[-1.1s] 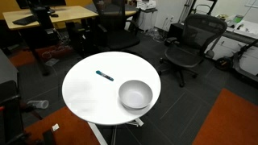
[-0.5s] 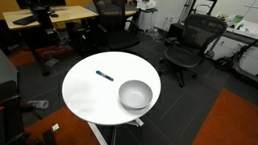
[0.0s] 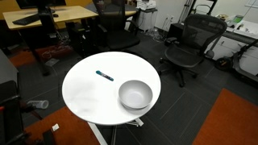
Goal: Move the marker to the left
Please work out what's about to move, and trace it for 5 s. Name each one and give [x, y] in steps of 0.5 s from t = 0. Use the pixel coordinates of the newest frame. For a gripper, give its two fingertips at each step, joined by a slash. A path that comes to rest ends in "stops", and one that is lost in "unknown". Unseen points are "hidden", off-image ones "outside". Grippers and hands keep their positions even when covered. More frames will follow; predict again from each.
gripper: [56, 42]/[54, 31] [68, 46]/[72, 36] [76, 51]/[85, 42] [81, 58]/[92, 50] [89, 66]/[98, 58] [96, 71]/[104, 62] [99, 73]/[106, 66] [100, 77]/[107, 69] [101, 79]/[108, 71] [103, 79]/[109, 72] [106, 77]/[108, 75]

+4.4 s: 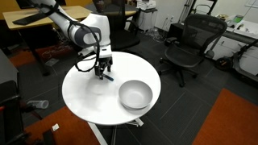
teal marker: [105, 76] [106, 72] [108, 69] [108, 53] [103, 45] [99, 47] [97, 49] [98, 52] [99, 55] [99, 57] [99, 57]
gripper: [102, 79]/[109, 72] [105, 78]/[108, 75] [108, 72]/[110, 71] [111, 54]/[111, 52] [104, 43]/[103, 41] [99, 45]/[98, 43] [99, 51]/[99, 49] [101, 54]/[100, 53] [101, 56]/[101, 55] [102, 58]/[101, 54] [104, 56]/[103, 49]

